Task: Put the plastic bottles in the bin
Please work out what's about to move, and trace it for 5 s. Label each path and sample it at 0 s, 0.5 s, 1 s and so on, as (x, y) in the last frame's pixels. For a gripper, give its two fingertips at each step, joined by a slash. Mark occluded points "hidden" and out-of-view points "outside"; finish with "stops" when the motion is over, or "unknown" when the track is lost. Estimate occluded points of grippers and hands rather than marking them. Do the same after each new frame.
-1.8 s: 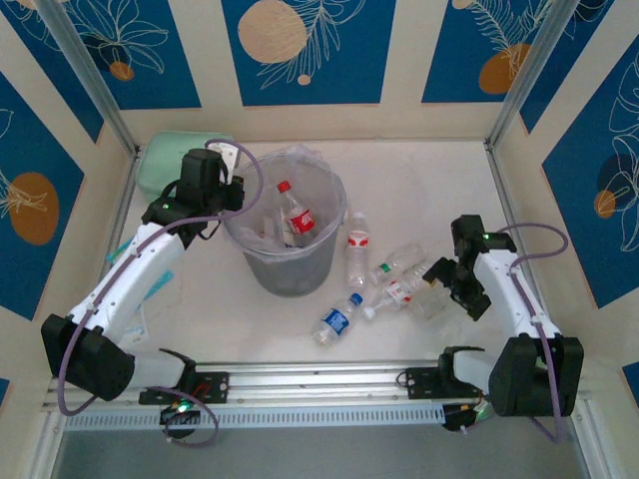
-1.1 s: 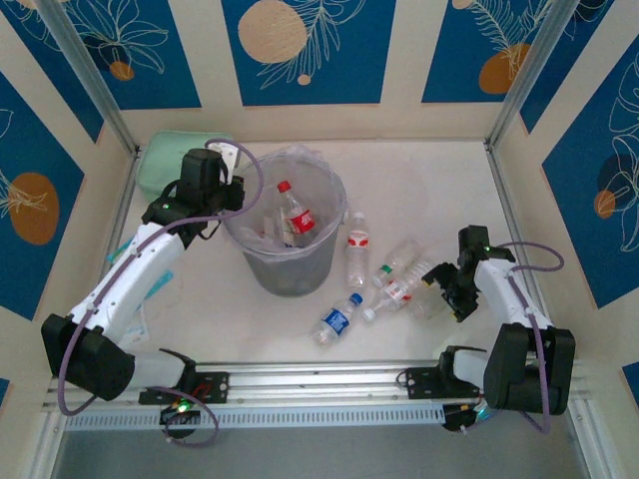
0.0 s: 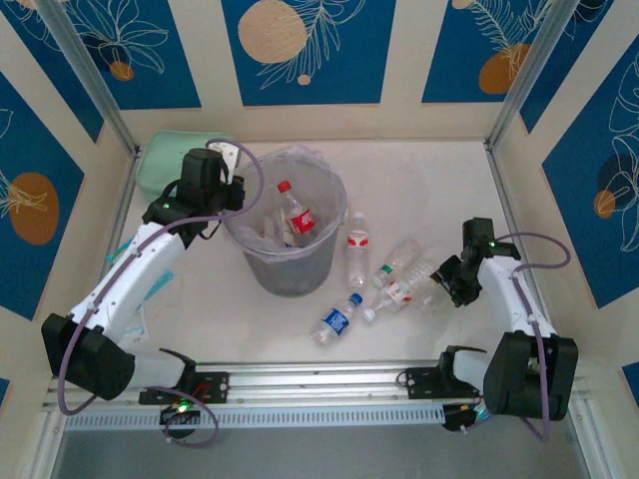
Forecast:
clear bottle with green neck band: (444, 286) (440, 236) (405, 193) (345, 166) (300, 189) (288, 212) (289, 220) (291, 223) stops
cola bottle with red cap: (299, 216) (299, 216) (299, 216) (299, 216) (299, 216) (300, 216) (305, 215) (310, 213) stops
robot's right gripper: (439, 285)/(451, 297) (439, 245)/(449, 256) (405, 197)/(415, 205) (345, 171)/(356, 173) (298, 197)/(310, 195) (298, 224)/(310, 220) (297, 240)/(309, 235) (296, 242)/(313, 235) (295, 245)/(317, 235) (285, 226)/(321, 212) (292, 204)/(330, 193)

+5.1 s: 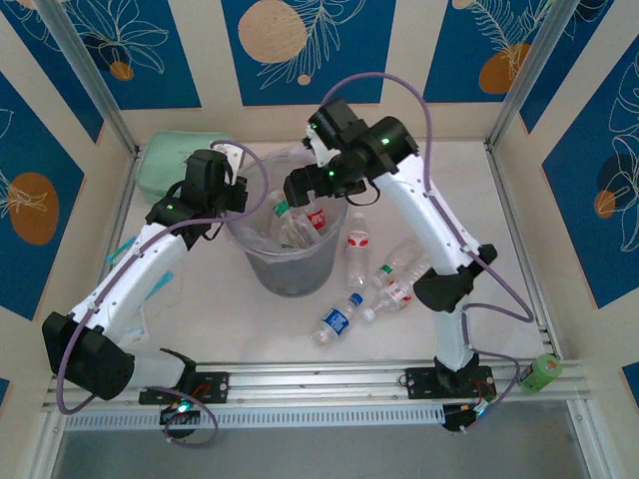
wide bottle with red-white label: (401, 288) (401, 288) (401, 288) (399, 291) (401, 295) (408, 286) (409, 234) (370, 176) (319, 181) (307, 201) (306, 206)
robot's right gripper: (296, 199)/(335, 188) (345, 194)/(385, 196) (392, 246)/(426, 261) (395, 272)/(421, 289) (397, 283)/(419, 297) (404, 279)/(424, 291) (411, 220)/(428, 231) (371, 159)/(387, 164) (304, 169)/(320, 167) (298, 205)/(314, 200) (296, 213)/(316, 207)

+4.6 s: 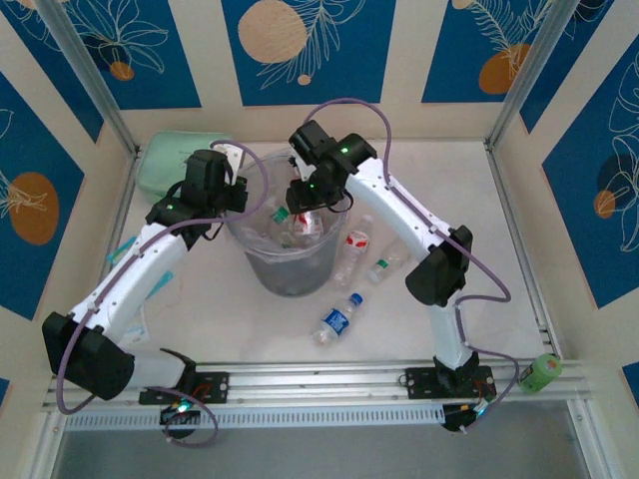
clear bottle with green neck band: (393, 255) (393, 255) (393, 255) (393, 255) (393, 255) (393, 255) (393, 255) (393, 255) (400, 254) (415, 218) (410, 164)
robot's right gripper: (298, 209)/(314, 204) (294, 214)/(317, 206) (289, 210)/(322, 194) (308, 190)/(348, 175) (392, 194)/(430, 205) (395, 233)/(425, 254) (389, 239)/(413, 263) (392, 244)/(410, 263) (402, 242)/(415, 256) (422, 205)/(434, 218) (414, 155)/(427, 165)

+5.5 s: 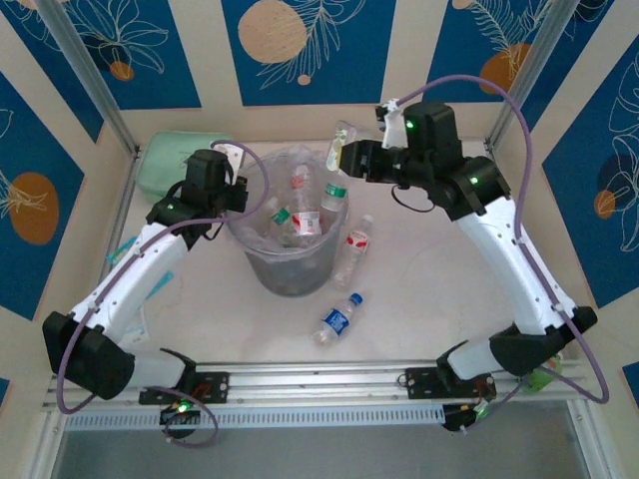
wide bottle with red-white label: (305, 208) (305, 208) (303, 209) (303, 209) (302, 209) (294, 212) (289, 214) stops
clear bottle with green neck band: (340, 165) (315, 195) (315, 205) (317, 209) (318, 212) (309, 224) (302, 229) stops
robot's right gripper: (342, 157)/(357, 158) (309, 188)/(326, 186) (308, 203)/(325, 200) (308, 193)/(341, 187) (315, 169)/(332, 165) (310, 193)/(319, 191) (302, 195)/(322, 189) (341, 171)/(372, 169) (380, 216)/(411, 234) (357, 234)/(385, 252) (349, 233)/(369, 244)

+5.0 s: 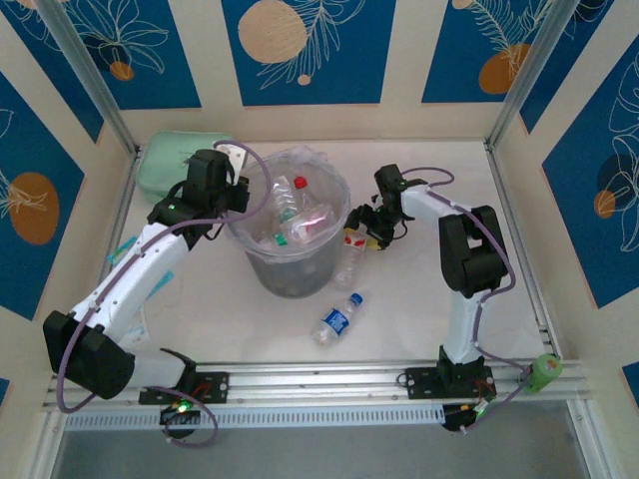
wide bottle with red-white label: (289, 214) (289, 214) (289, 214) (289, 214) (289, 215) (293, 217) (301, 217) (307, 216) (311, 216) stops
slim bottle with red-white label: (351, 252) (363, 242) (392, 205) (337, 174) (296, 158) (279, 172) (268, 187) (266, 188) (270, 189) stops
robot's right gripper: (350, 233)/(369, 244) (363, 224)/(377, 234) (394, 182)/(407, 190) (368, 122)/(378, 125) (297, 138)/(306, 137) (279, 150)/(288, 148) (262, 169)/(273, 164) (261, 170)/(273, 165) (267, 171)/(279, 170) (266, 175)/(287, 177) (286, 181)/(316, 183)

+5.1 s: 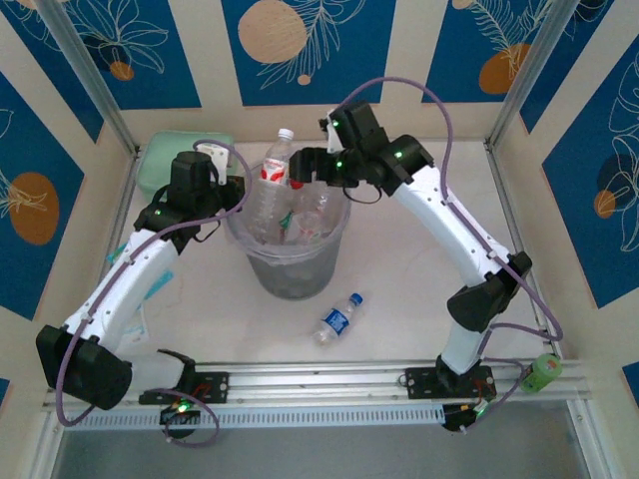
clear bottle with green neck band: (301, 230) (301, 230) (300, 229) (300, 229) (297, 226) (294, 223) stops
slim bottle with red-white label: (273, 187) (276, 190) (278, 199) (280, 208) (278, 208) (278, 206) stops
small bottle with blue label: (336, 320) (336, 320) (336, 320) (336, 320) (336, 320) (336, 320) (336, 320) (336, 320) (339, 319) (344, 316) (379, 275)
robot's right gripper: (295, 172)/(326, 174) (277, 151)/(307, 151) (284, 142)/(301, 143) (289, 168)/(300, 167) (280, 169)/(303, 166) (319, 156)/(352, 156) (375, 254)/(410, 270) (337, 302)/(369, 321) (326, 311)/(352, 330) (331, 312)/(348, 324) (367, 281)/(378, 291)

